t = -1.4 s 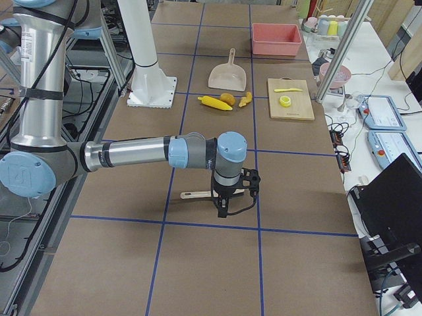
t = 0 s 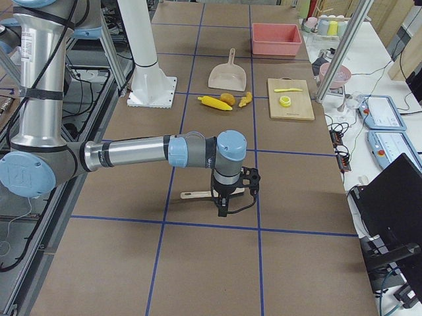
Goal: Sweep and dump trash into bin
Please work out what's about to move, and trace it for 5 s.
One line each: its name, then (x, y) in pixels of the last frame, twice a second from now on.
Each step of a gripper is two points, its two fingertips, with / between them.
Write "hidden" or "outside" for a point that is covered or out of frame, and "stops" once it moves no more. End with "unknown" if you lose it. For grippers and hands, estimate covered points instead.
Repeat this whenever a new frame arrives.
robot's left gripper: outside outside outside outside (249, 2)/(242, 4) (254, 18)/(245, 20) (253, 32)/(242, 34) (252, 35)/(239, 36) (248, 40)/(235, 40) (245, 44)/(231, 44) (240, 48)/(226, 47)
robot's right gripper: (222, 192)/(221, 214) (222, 193)/(221, 214) (221, 192)/(221, 214) (221, 191)/(221, 213) (216, 186)/(216, 207) (204, 183)/(206, 204) (198, 182)/(201, 201) (191, 183)/(194, 202) (188, 187)/(190, 206) stops

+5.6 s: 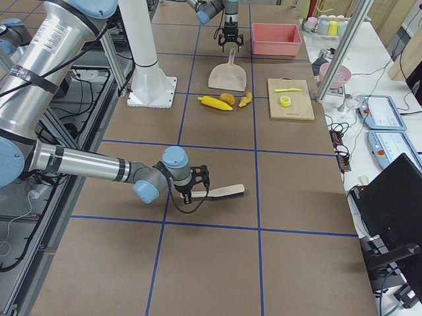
beige hand brush with black bristles: (215, 193) (219, 178) (223, 163) (227, 149) (224, 135) (222, 121) (218, 113) (215, 105) (219, 102) (225, 99) (230, 97)
robot's left gripper: (237, 54)/(223, 54) (237, 58)/(224, 58) (240, 62)/(227, 62) (235, 68)/(222, 67) stops
robot's right gripper: (189, 194)/(190, 202) (189, 190)/(190, 195) (195, 165)/(196, 170) (197, 142)/(197, 147) (193, 133)/(193, 137) (196, 114)/(195, 118) (189, 104)/(188, 108) (190, 99)/(189, 102) (193, 97)/(192, 100) (199, 94)/(199, 97) (209, 89)/(208, 92)

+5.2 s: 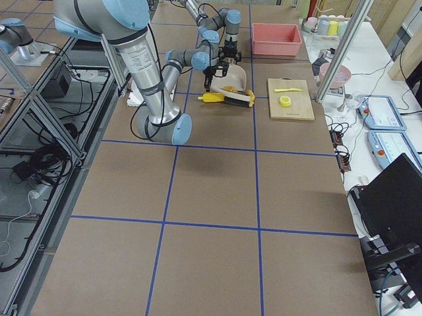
beige hand brush with black bristles: (232, 95) (232, 93) (231, 90) (222, 92) (213, 93) (205, 94) (216, 97) (217, 93) (218, 88) (220, 84) (225, 80)
yellow toy corn cob: (214, 97) (214, 97) (214, 96) (215, 96) (215, 96) (216, 96) (216, 96) (216, 92) (216, 87) (215, 84) (215, 81)
brown toy potato: (229, 92) (229, 91) (229, 90) (229, 90) (229, 90) (229, 90) (229, 90) (232, 86) (235, 82) (237, 79) (237, 77)
robot's right gripper: (212, 87)/(212, 90) (215, 83)/(214, 86) (206, 82)/(205, 85) (193, 83)/(192, 86) (187, 88)/(187, 91) (181, 90)/(181, 92) (191, 92)/(191, 95) (196, 91)/(195, 94) (194, 85)/(194, 88) (195, 81)/(195, 84) (200, 77)/(201, 80)

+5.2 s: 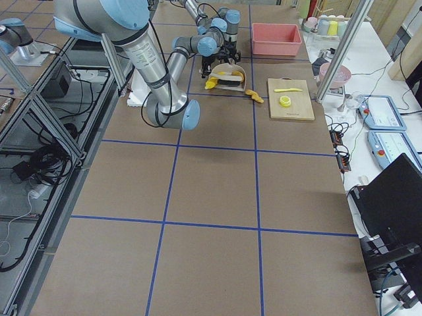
beige hand brush with black bristles: (226, 78) (225, 83) (227, 87) (234, 89) (241, 91) (249, 91) (256, 90) (249, 91) (241, 92) (233, 93) (236, 93)
tan toy ginger root: (255, 96) (255, 96) (255, 96) (255, 96) (255, 96) (255, 96) (255, 96) (251, 95) (247, 93) (243, 92) (243, 92)
robot's right gripper: (202, 75)/(203, 79) (204, 72)/(205, 76) (199, 83)/(200, 86) (209, 88)/(210, 91) (219, 91)/(221, 94) (230, 94)/(233, 96) (236, 93)/(238, 96) (234, 96)/(237, 98) (226, 95)/(229, 97) (214, 94)/(217, 97) (209, 90)/(212, 93)

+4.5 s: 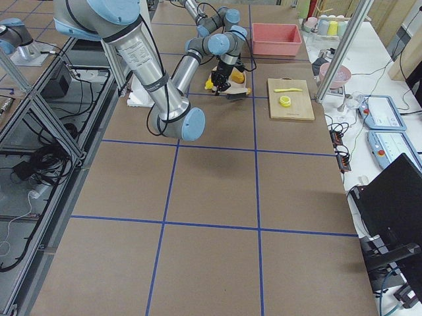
beige hand brush with black bristles: (233, 93) (236, 93) (238, 94) (242, 95) (247, 96) (242, 94) (237, 92) (233, 90) (232, 87) (232, 84) (232, 81)
robot's right gripper: (214, 94)/(217, 97) (209, 90)/(212, 93) (211, 87)/(214, 90) (220, 94)/(223, 97) (224, 94)/(226, 97) (215, 94)/(217, 97) (214, 92)/(216, 95) (211, 91)/(212, 94) (210, 87)/(211, 90) (209, 81)/(211, 85) (209, 78)/(210, 81)

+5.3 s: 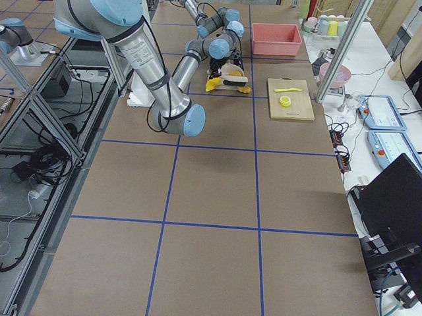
beige hand brush with black bristles: (232, 80) (237, 83) (241, 86) (245, 90) (242, 88) (239, 86) (235, 89) (231, 93) (226, 97) (222, 98) (217, 95)
tan toy ginger root: (243, 89) (242, 88) (241, 88) (241, 88) (238, 86) (235, 84) (234, 83) stops
robot's right gripper: (209, 74)/(210, 78) (215, 76)/(215, 79) (218, 88)/(219, 91) (222, 87)/(224, 91) (224, 89)/(225, 93) (217, 84)/(218, 87) (213, 80)/(214, 83) (216, 79)/(216, 83) (204, 86)/(204, 90) (197, 89)/(196, 92) (192, 83)/(191, 85)

